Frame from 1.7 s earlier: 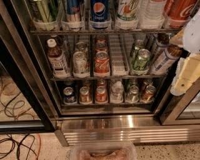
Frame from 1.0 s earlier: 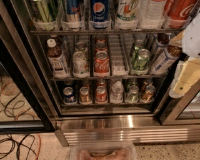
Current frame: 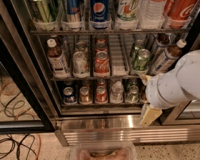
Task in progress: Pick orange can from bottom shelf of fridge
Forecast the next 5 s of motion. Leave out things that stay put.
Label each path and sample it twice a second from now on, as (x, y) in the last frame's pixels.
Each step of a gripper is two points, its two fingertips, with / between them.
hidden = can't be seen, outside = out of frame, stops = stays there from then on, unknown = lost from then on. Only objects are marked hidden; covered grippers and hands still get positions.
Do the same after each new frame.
robot gripper: (140, 75)/(141, 125) (141, 74)/(138, 122) (135, 80)/(126, 125) (125, 81)/(113, 125) (120, 81)/(107, 125) (110, 87)/(97, 129) (104, 94)/(90, 134) (101, 99)/(86, 136) (99, 97)/(84, 133) (95, 94)/(80, 128) (93, 93)/(79, 126)

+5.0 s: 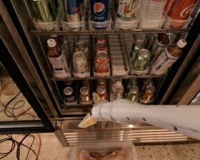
robot gripper: (93, 93)/(79, 126) (95, 90)/(80, 122) (92, 88)/(77, 120) (89, 88)/(74, 119) (89, 88)/(74, 118) (90, 88)/(74, 117) (90, 87)/(73, 115) (90, 86)/(72, 113) (90, 82)/(71, 110) (90, 85)/(72, 112) (90, 87)/(73, 111)

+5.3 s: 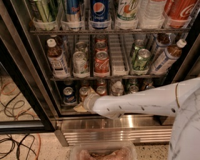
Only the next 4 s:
orange can: (85, 95) (84, 95) (84, 95) (83, 95) (83, 96) (81, 99) (78, 107) (79, 114) (79, 125)
orange can: (85, 86) (85, 86) (85, 86) (85, 86) (85, 86) (85, 89) (85, 94) stops
robot gripper: (89, 87)/(74, 109) (89, 87)/(75, 106) (88, 88)/(77, 103) (87, 88)/(78, 101) (86, 88)/(77, 101) (84, 90)/(77, 105) (80, 98)/(75, 114) (82, 105)/(77, 122) (82, 116)/(77, 135)

